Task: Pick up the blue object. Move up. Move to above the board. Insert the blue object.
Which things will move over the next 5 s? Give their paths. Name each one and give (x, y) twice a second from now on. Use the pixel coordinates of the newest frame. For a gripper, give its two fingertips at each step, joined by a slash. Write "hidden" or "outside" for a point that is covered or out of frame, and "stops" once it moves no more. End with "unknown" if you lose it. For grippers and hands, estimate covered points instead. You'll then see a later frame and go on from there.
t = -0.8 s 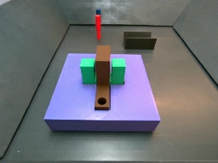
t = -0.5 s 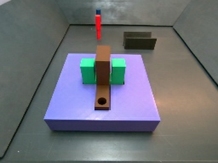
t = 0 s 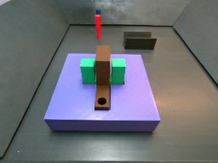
blue hexagonal peg: (98, 20) (98, 20) (98, 20) (98, 20) (98, 20) (97, 19) (95, 19) (93, 17) (93, 15) hidden hidden
gripper: (112, 3)/(93, 2) (107, 9)/(89, 8) (107, 13)/(89, 11) (104, 15)/(87, 13) (104, 17)/(87, 15) (99, 17)/(91, 16) (98, 16)/(91, 16) (97, 17)/(89, 16) (96, 7)/(88, 6) outside outside

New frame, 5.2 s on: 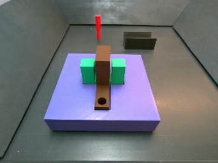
blue hexagonal peg: hidden hidden hidden hidden (105, 3) (104, 45) (104, 65) (103, 79) (103, 87) stops
gripper: outside outside outside outside outside (118, 41)/(93, 39) (114, 71)/(93, 68) (112, 84)/(94, 80) (112, 90)/(94, 85) (112, 88)/(95, 84) (113, 90)/(95, 86)

